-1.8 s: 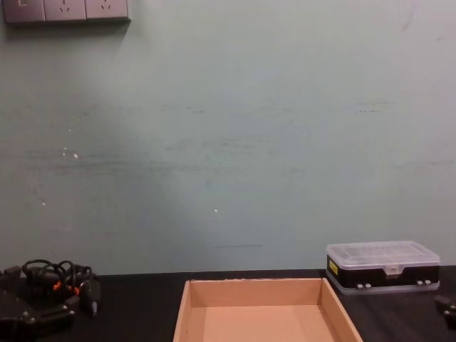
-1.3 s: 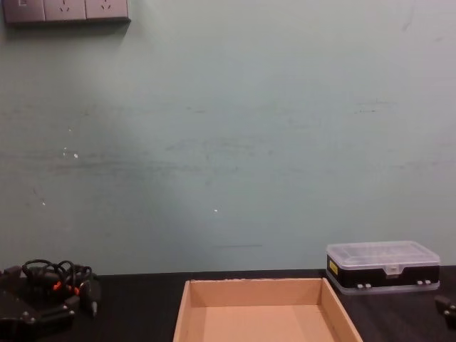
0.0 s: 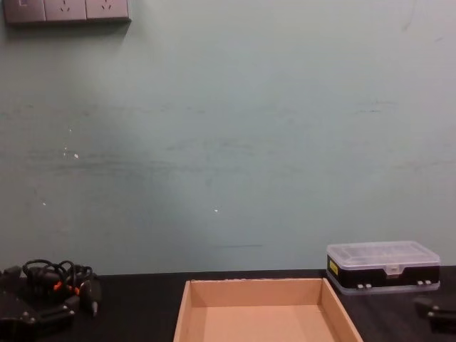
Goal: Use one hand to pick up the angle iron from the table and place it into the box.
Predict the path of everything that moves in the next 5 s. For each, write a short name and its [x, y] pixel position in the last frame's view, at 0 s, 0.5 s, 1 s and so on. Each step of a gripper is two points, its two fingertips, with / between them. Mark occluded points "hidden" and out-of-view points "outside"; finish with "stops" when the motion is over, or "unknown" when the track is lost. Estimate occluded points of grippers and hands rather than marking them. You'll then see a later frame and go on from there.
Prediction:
robot's right gripper: [419, 308]/outside [410, 332]/[439, 283] outside outside outside outside outside outside outside outside [411, 338]/[414, 333]

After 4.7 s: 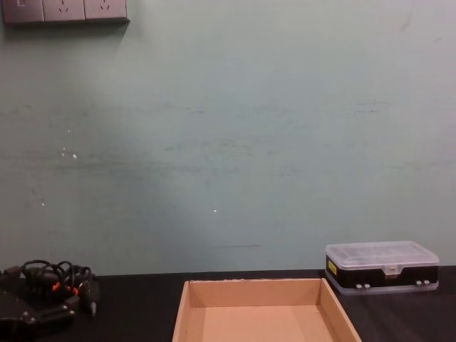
silver angle iron: hidden [383, 311] [351, 293] [329, 290] [314, 296] [305, 304] [301, 312] [298, 319] [299, 319] [299, 320] [298, 327]
robot's right gripper: outside [386, 299]/[388, 295] [347, 275]/[349, 272] [321, 279]/[324, 277] [308, 288]/[311, 286] [297, 300]/[300, 297] [294, 308]/[297, 306] [292, 311]/[294, 308] [293, 310]/[295, 307] [292, 310]/[296, 307] [282, 318]/[300, 301]

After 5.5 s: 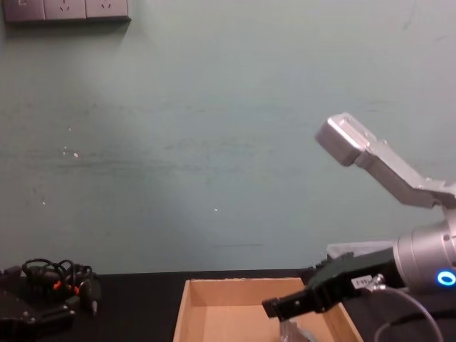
robot's right gripper: [267, 307]/[301, 276] [282, 310]/[316, 273] outside/[338, 330] outside outside outside outside outside outside outside outside

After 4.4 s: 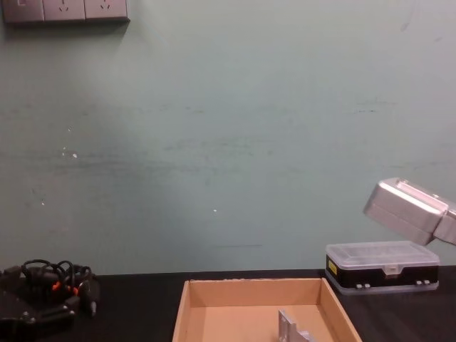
silver angle iron: hidden hidden hidden hidden hidden [249, 321] [250, 328] [250, 334] stops
robot's right gripper: outside outside outside [275, 298]/[279, 295] [263, 289]/[266, 286] [252, 305]/[255, 303] [249, 318]/[252, 316] [246, 321]/[254, 313] [236, 330]/[260, 307] [240, 324]/[275, 289] outside/[307, 307]

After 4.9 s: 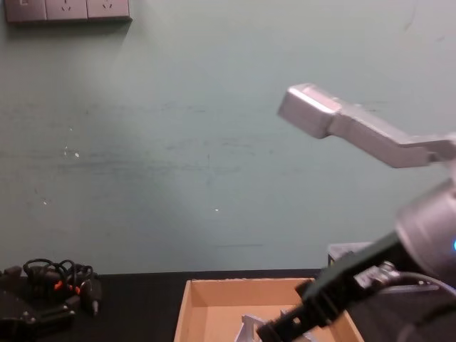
silver angle iron: hidden hidden hidden hidden hidden hidden hidden hidden [272, 322] [279, 293] [287, 295]
robot's right gripper: [266, 339]/[302, 296] outside outside outside outside outside outside outside [260, 324]/[276, 301] [284, 282]/[300, 266] [296, 275]/[312, 261]

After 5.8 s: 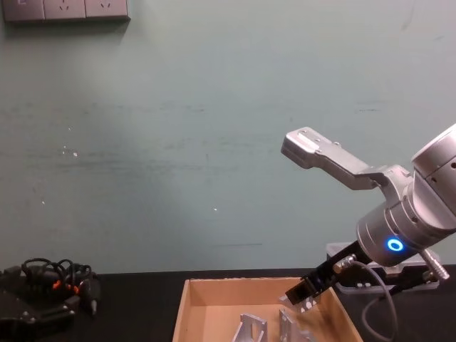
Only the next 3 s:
silver angle iron: [300, 297] [301, 305] [303, 313] stops
robot's right gripper: [293, 297]/[309, 285] [291, 301]/[308, 288] [283, 307]/[316, 282] [282, 308]/[317, 281] [279, 295]/[315, 267] [291, 280]/[332, 249] [300, 288]/[344, 253]

